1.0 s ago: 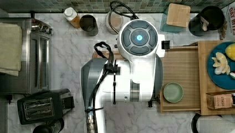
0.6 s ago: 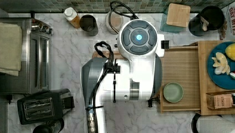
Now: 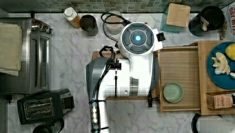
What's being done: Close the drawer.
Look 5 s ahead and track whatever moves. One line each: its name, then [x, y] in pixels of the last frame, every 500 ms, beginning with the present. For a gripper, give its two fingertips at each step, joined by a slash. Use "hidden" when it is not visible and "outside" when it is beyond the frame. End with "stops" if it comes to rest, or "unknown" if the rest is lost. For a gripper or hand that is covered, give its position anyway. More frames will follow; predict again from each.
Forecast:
wooden drawer with black handle: [178, 79] [178, 79] [178, 79] [178, 79] [178, 79] [178, 79] [180, 79] [185, 78] [197, 78] [213, 78] [216, 78]
small green bowl: [173, 92] [173, 92] [173, 92] [173, 92] [173, 92] [173, 92] [174, 92] [179, 92] [192, 91] hidden hidden
gripper: [132, 54]/[128, 52] [130, 58]/[126, 57] [132, 58]/[128, 58] [131, 65]/[128, 65] [135, 72]/[132, 72] [137, 74]/[134, 74] [144, 76]/[141, 76] [152, 74]/[149, 75] [166, 74]/[162, 75] [185, 74]/[182, 74] [187, 73]/[184, 74]

